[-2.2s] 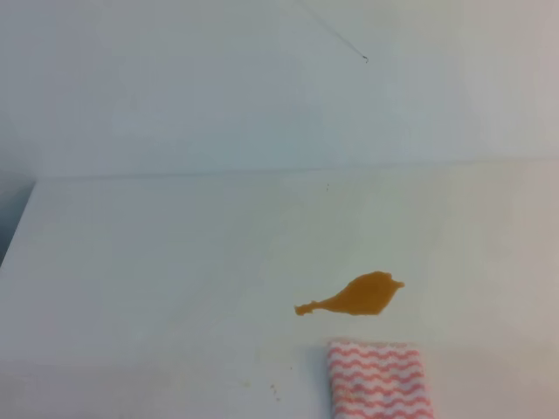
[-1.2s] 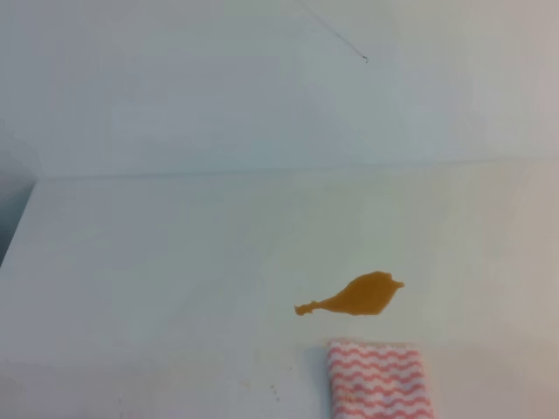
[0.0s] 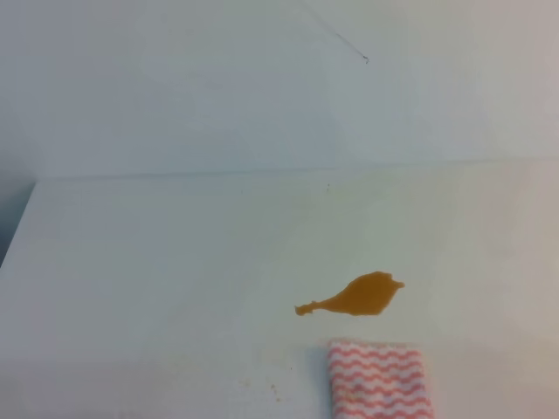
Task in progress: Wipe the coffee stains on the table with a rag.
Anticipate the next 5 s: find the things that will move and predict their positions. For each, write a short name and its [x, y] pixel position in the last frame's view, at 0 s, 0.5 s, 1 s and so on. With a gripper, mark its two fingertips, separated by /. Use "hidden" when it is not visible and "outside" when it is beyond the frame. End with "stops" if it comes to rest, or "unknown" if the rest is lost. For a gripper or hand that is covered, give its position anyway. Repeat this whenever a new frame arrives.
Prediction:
pink and white wavy-striped rag: [380, 384] [380, 384] [380, 384] [380, 384] [380, 384] [380, 384] [380, 384] [379, 383] [406, 332] [435, 260] [362, 290]
robot's right gripper: outside outside outside outside outside outside [412, 363]/[424, 338] [364, 394]/[378, 350] [378, 303]/[381, 299] [447, 236]/[450, 234] [353, 275]/[357, 273]

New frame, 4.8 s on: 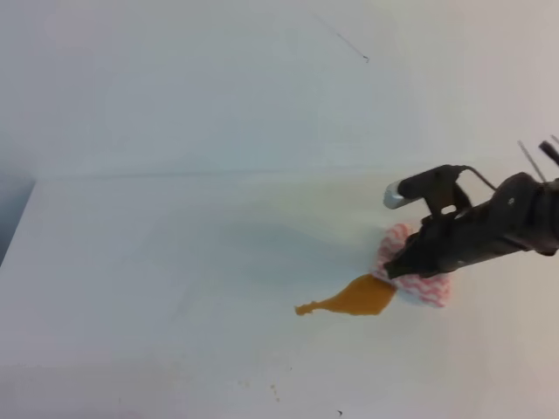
pink and white wavy-striped rag: [413, 266] [286, 326] [380, 279] [293, 349] [325, 351] [390, 300] [404, 287] stops
robot's right gripper: [406, 256]/[409, 254] [297, 310]/[301, 307] [377, 273]/[381, 271] [294, 324]/[298, 321] [284, 366]/[287, 362] [377, 270]/[392, 262] [398, 175]/[433, 158] outside outside outside outside

